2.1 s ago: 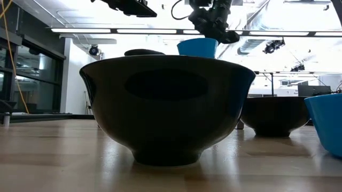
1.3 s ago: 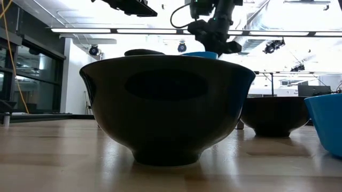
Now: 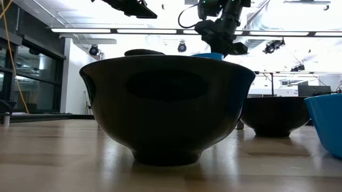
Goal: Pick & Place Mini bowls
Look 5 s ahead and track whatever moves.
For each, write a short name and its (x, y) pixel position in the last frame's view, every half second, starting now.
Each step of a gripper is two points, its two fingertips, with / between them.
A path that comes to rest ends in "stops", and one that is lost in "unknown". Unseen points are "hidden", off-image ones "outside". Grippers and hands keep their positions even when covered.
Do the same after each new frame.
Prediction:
robot's right gripper: (212, 66)/(213, 67) (211, 63)/(215, 65) (233, 50)/(237, 53) (259, 42)/(263, 43) (283, 58)/(288, 61) (301, 82)/(310, 83) (323, 103)/(335, 105) (311, 105)/(323, 107) (307, 117)/(319, 118) (311, 117)/(316, 117) (321, 117)/(322, 117)

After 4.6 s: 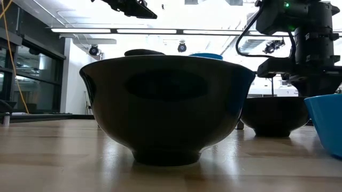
small blue bowl: hidden hidden (337, 106) (329, 81) (297, 51) (251, 48) (227, 52) (208, 39) (202, 41) (201, 48) (199, 45)
robot's left gripper: (156, 17)/(152, 15) (156, 17)/(152, 15) (156, 17)/(152, 15) (156, 17)/(152, 15) (156, 17)/(152, 16) (155, 20)/(152, 18) (145, 7)/(141, 3) (127, 10)/(124, 5) (120, 13)/(117, 6) (112, 14)/(108, 7) (112, 18)/(108, 10)
robot's right gripper: (313, 117)/(315, 117) (323, 116)/(323, 116) (328, 99)/(328, 99) (325, 67)/(325, 67) (290, 38)/(290, 38) (256, 37)/(256, 37) (236, 45)/(236, 45) (219, 33)/(219, 33) (214, 35)/(214, 35) (212, 43)/(212, 43) (210, 40)/(210, 40)

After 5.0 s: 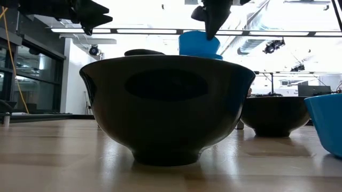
small blue bowl: (199, 45) (201, 47) (201, 50) (202, 53) (202, 55) (203, 56) (203, 56) (203, 56) (203, 56) (203, 57) (203, 61)
robot's right gripper: (210, 40)/(210, 40) (212, 43)/(212, 43) (213, 45)/(213, 45) (213, 48)/(213, 48) (214, 48)/(212, 48) (216, 43)/(212, 45) (207, 17)/(206, 20) (200, 14)/(200, 14) (200, 28)/(200, 28) (204, 41)/(204, 41) (207, 44)/(207, 44)

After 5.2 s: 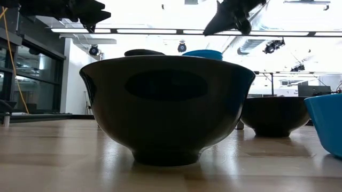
black bowl with floral interior: (274, 116) (274, 116) (274, 116) (274, 116) (274, 116) (275, 116) (276, 116) (278, 116) (272, 89) (233, 12) (202, 11)
robot's left gripper: (110, 13)/(104, 5) (109, 13)/(102, 4) (107, 18)/(101, 8) (107, 17)/(100, 8) (104, 13)/(96, 4) (104, 12)/(95, 3) (104, 12)/(95, 3) (104, 12)/(95, 3) (104, 13)/(95, 3) (104, 13)/(95, 3) (109, 4)/outside
robot's right gripper: (203, 34)/(203, 34) (217, 13)/(217, 13) (280, 35)/(280, 35) (314, 72)/(319, 76) (299, 96)/(315, 103) (296, 112)/(312, 117) (295, 118)/(309, 122) (299, 119)/(300, 119) (287, 95)/(288, 95) (241, 30)/(241, 30) (206, 17)/(206, 17)

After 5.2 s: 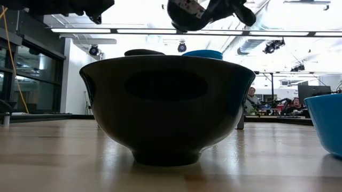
black bowl with floral interior: (189, 11) (181, 4) (175, 3) (176, 5) (175, 7) (170, 7) (165, 9) (162, 13) (154, 14) (135, 6) (141, 27)
robot's left gripper: (113, 1)/outside (122, 1)/outside outside outside (158, 5)/(163, 2) (154, 10)/(160, 7) (153, 15)/(155, 13) (155, 15)/(156, 15) (148, 18)/(148, 17) (137, 15)/(137, 15) (143, 39)/(143, 39)
robot's right gripper: (201, 23)/(201, 23) (192, 12)/(193, 12) (189, 4)/(189, 4) (189, 5)/(189, 5) (188, 5)/(188, 5) (180, 3)/(180, 3) (177, 3)/(178, 3) outside/(178, 1) outside outside outside

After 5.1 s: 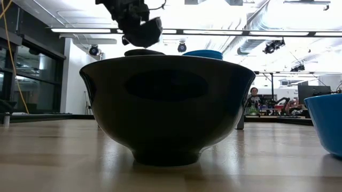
black bowl with floral interior: (143, 33) (142, 45) (142, 47) (143, 49) (144, 51) (145, 52) stops
robot's left gripper: (144, 44)/(144, 43) (139, 54)/(139, 54) (140, 55)/(140, 54) (141, 54)/(141, 53) (143, 52)/(143, 52) (143, 53)/(144, 51) (149, 40)/(150, 38) (142, 38)/(141, 36) (130, 14)/(128, 10) (102, 9)/(99, 5) (78, 14)/(72, 8)
robot's right gripper: outside outside outside outside outside outside outside outside/(224, 1) outside/(231, 7) (249, 13)/(254, 24) outside/(323, 13)

